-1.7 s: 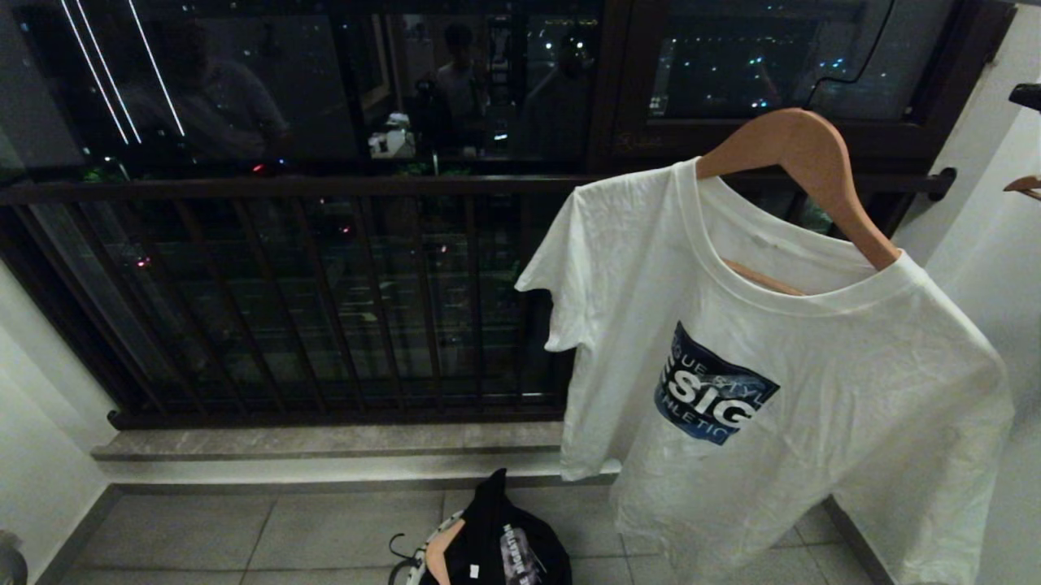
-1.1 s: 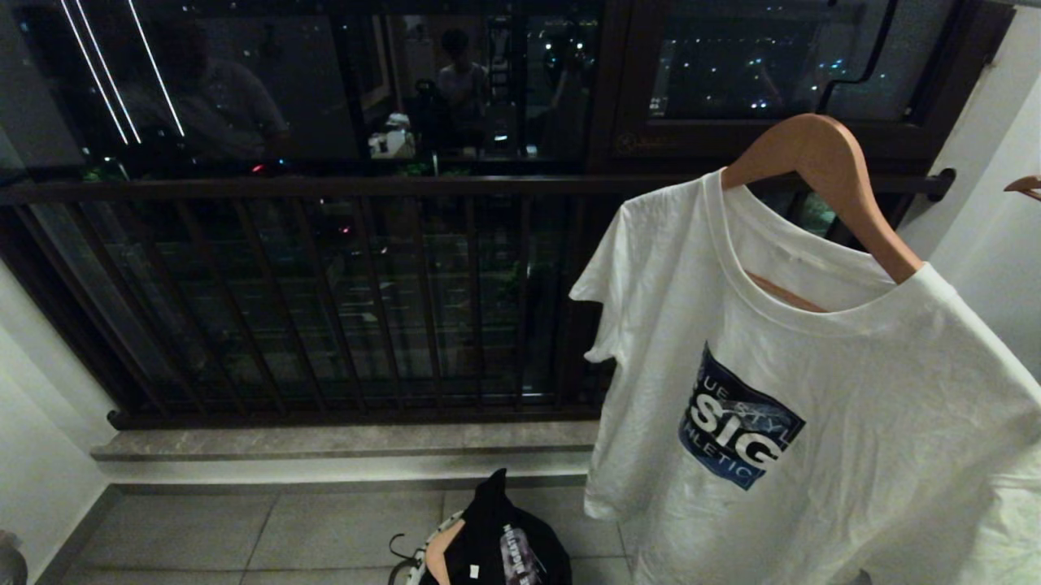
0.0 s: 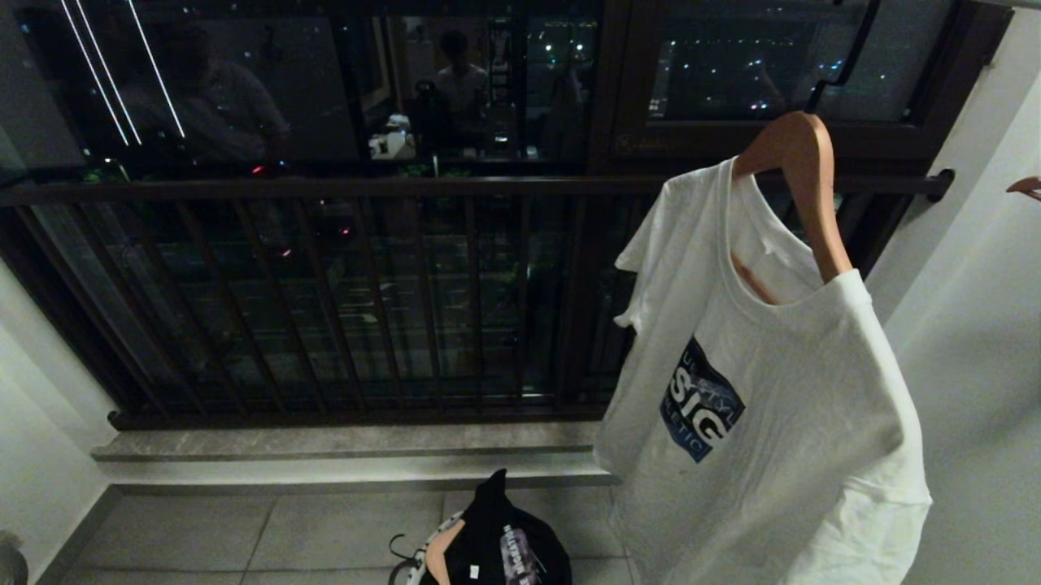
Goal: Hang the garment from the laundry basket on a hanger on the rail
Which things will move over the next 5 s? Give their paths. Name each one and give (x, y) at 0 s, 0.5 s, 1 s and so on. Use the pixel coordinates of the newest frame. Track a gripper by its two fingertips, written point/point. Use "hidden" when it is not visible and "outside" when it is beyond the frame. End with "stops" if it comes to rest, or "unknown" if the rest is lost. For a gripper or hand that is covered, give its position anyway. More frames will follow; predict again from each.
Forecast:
black T-shirt with moon print: (504, 549) (504, 549) (504, 549) (504, 549) (504, 548) (504, 544) (504, 539) (504, 531) (504, 520) (503, 509) (502, 498)
wooden hanger of black T-shirt: (438, 554) (438, 554) (438, 554) (438, 554) (437, 553) (435, 549) (434, 543) (432, 533) (428, 518) (423, 500) (418, 481)

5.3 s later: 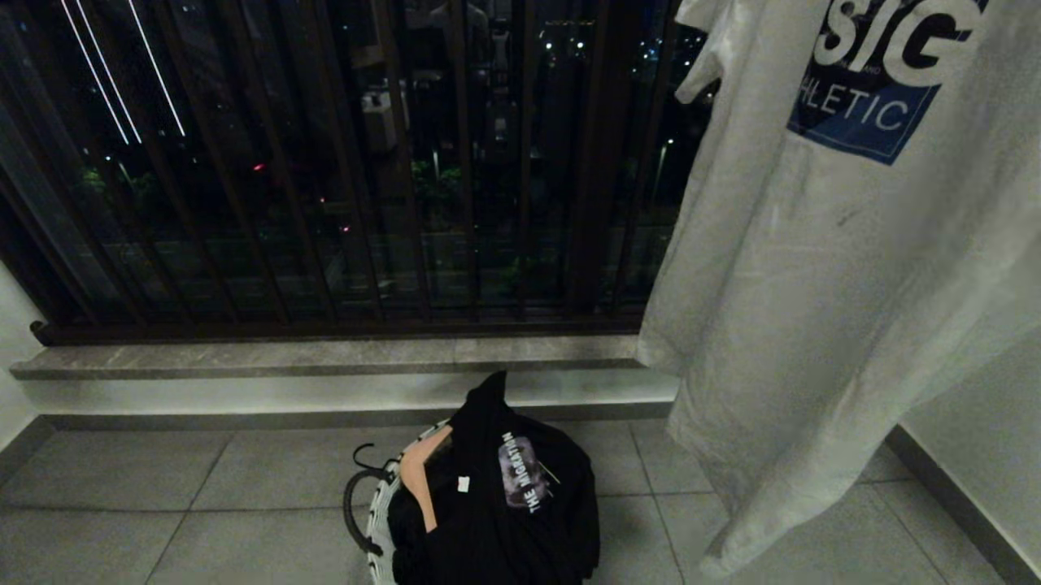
black T-shirt with moon print: (501, 492) (501, 487) (501, 482) (501, 472) (501, 460) (502, 450) (503, 441) stops
wooden hanger of black T-shirt: (415, 471) (413, 464) (411, 456) (407, 444) (400, 429) (393, 416) (385, 405) stops
robot's left gripper: outside outside outside outside outside outside outside outside outside (245, 390)/(247, 388) (363, 462)/(399, 439)

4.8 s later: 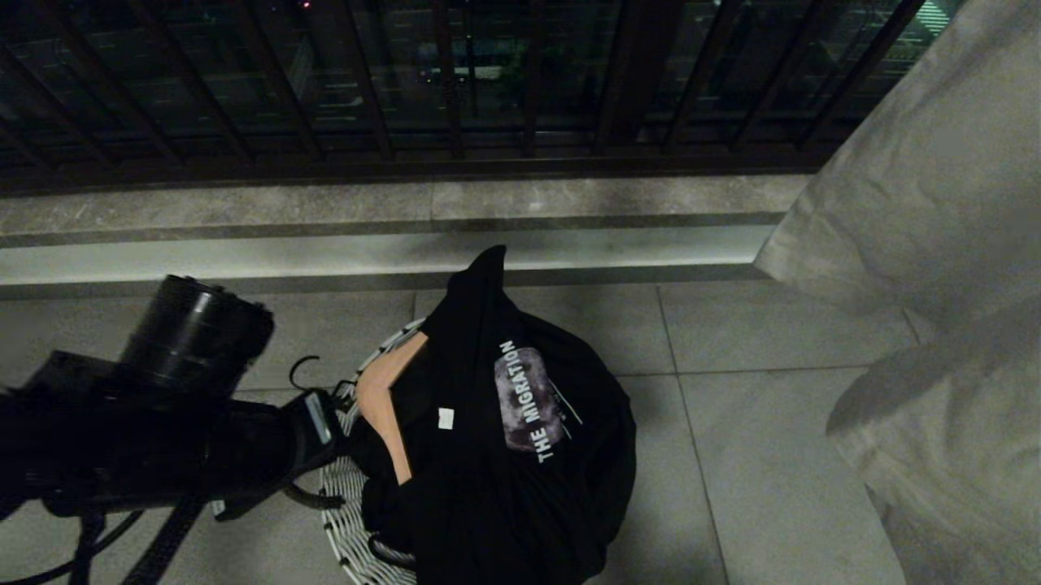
black T-shirt with moon print: (504, 435) (504, 435) (504, 435) (504, 435) (506, 435) (492, 430) (477, 423) (436, 398) (391, 371) (349, 345) (340, 351)
wooden hanger of black T-shirt: (379, 400) (379, 400) (379, 400) (379, 400) (382, 398) (366, 378) (347, 354) (271, 293) (185, 225) (104, 163) (84, 167)
robot's left gripper: (348, 444)/(364, 434) (367, 455)/(420, 424) (381, 453)/(444, 416) (386, 449)/(450, 411) (414, 431)/(443, 415) (406, 414)/(422, 405) (370, 396)/(389, 389) (276, 322)/(301, 320) (147, 235)/(181, 235) (84, 220)/(121, 221) (55, 223)/(93, 223)

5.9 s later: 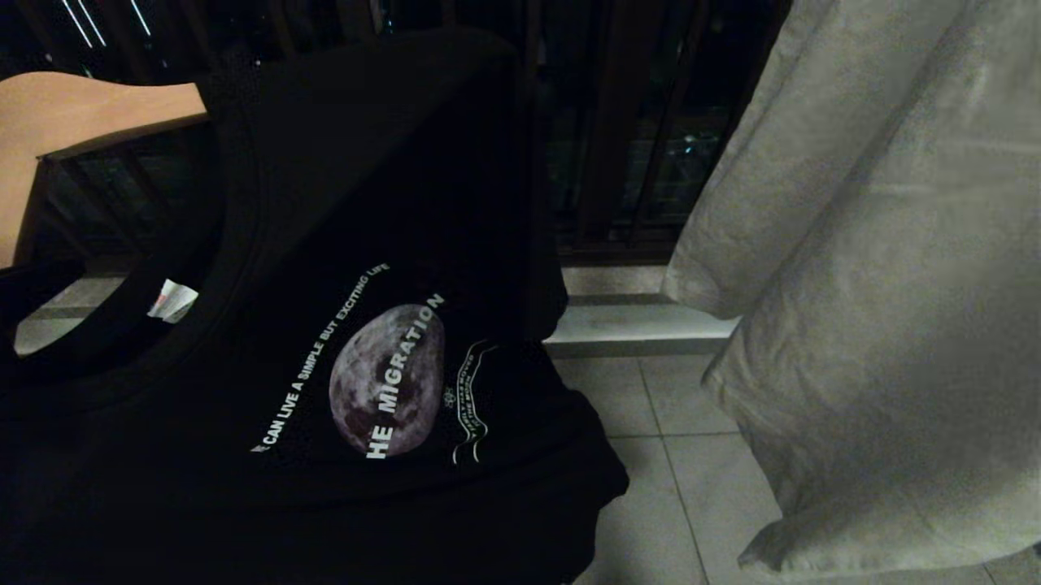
black T-shirt with moon print: (325, 361) (319, 378) (314, 384) (311, 386) (305, 386) (297, 390) (288, 396) (285, 399) (280, 402) (279, 403) (257, 359)
wooden hanger of black T-shirt: (49, 175) (47, 192) (36, 192) (28, 190) (21, 184) (13, 175) (10, 169) (10, 166) (10, 162) (10, 161) (6, 81)
robot's left gripper: (24, 247)/(64, 247) (23, 262)/(63, 263) (9, 261)/(49, 262) outside/(40, 264) outside/(35, 260) outside/(22, 254) outside/(15, 248) outside/(10, 247) outside/(11, 246) outside/(10, 244) outside

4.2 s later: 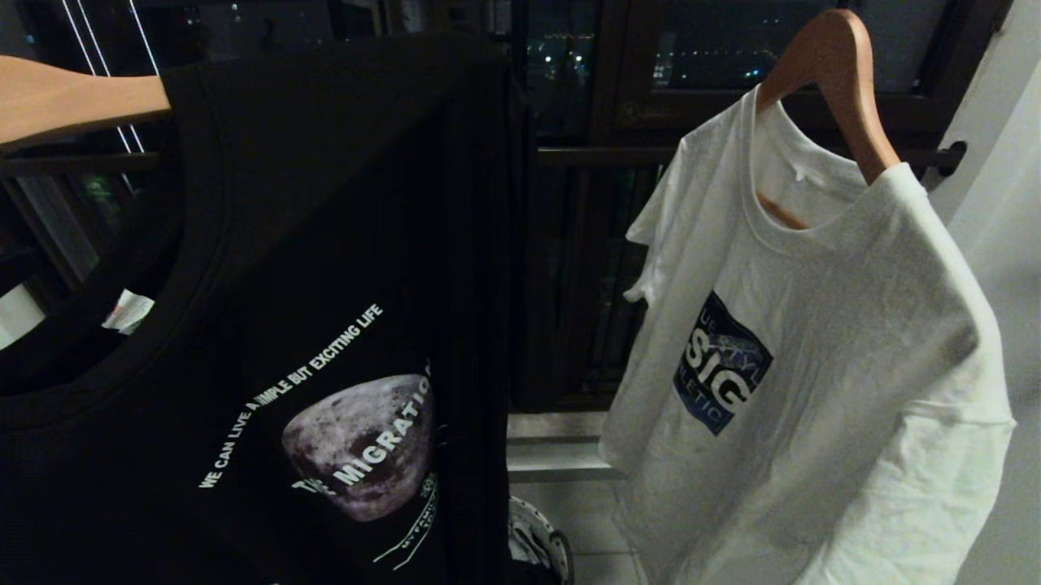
black T-shirt with moon print: (276, 403) (277, 399) (244, 333) (174, 276) (220, 268) (232, 284) (216, 284) (224, 281) (232, 289) (226, 300) (214, 321)
wooden hanger of black T-shirt: (10, 161) (9, 153) (3, 33) hidden (3, 5) (6, 9) (14, 14) (22, 20) (40, 37) (49, 52) (61, 82)
robot's left gripper: outside/(9, 243) outside/(13, 243) outside outside outside outside outside outside/(12, 86) outside/(24, 101) outside/(26, 106) outside/(51, 122)

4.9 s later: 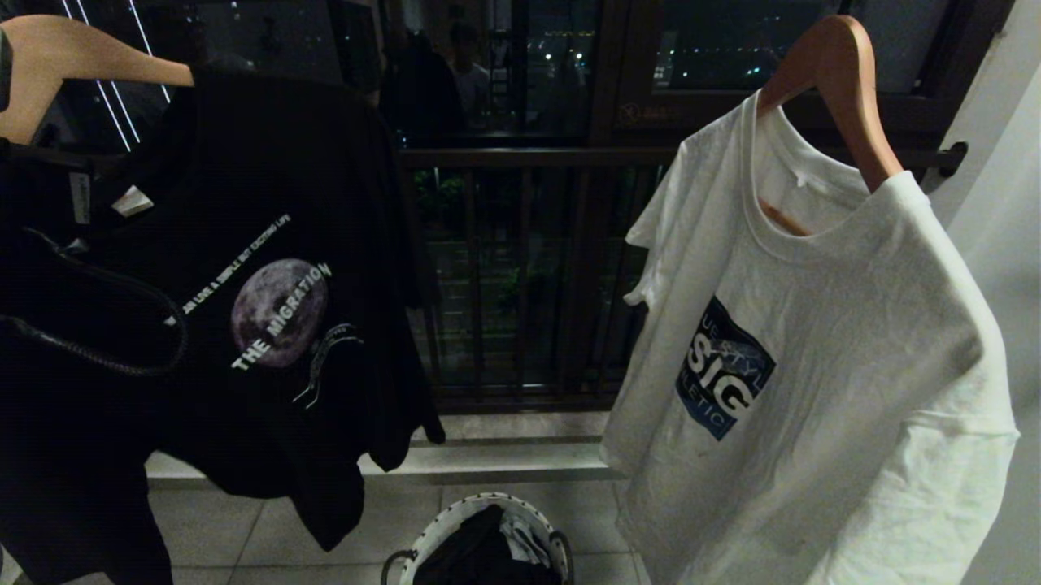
black T-shirt with moon print: (220, 317) (176, 347) (137, 374) (132, 374) (126, 374) (128, 370) (146, 357) (144, 362) (167, 372) (221, 359) (244, 339)
wooden hanger of black T-shirt: (65, 81) (37, 88) (13, 94) (14, 96) (15, 97) (20, 96) (32, 93) (32, 94) (75, 89) (168, 86) (203, 82)
robot's left gripper: outside/(46, 122) outside/(44, 98) outside outside outside outside outside stops

